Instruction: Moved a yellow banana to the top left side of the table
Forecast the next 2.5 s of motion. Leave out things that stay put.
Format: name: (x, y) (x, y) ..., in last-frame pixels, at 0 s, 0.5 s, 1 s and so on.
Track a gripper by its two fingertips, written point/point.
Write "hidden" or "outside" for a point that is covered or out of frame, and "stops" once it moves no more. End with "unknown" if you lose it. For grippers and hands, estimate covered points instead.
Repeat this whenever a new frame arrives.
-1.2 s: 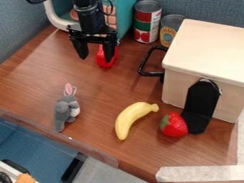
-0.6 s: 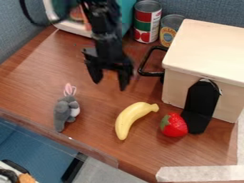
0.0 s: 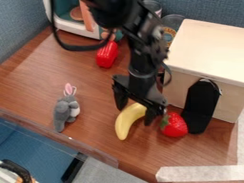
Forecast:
yellow banana: (132, 116) (131, 113) (109, 87) (88, 60) (75, 48) (76, 56)
black robot gripper: (121, 110)/(147, 125) (120, 109)/(140, 120) (99, 84)/(117, 92) (79, 60)/(95, 63) (66, 48)/(82, 49) (65, 56)/(83, 58)

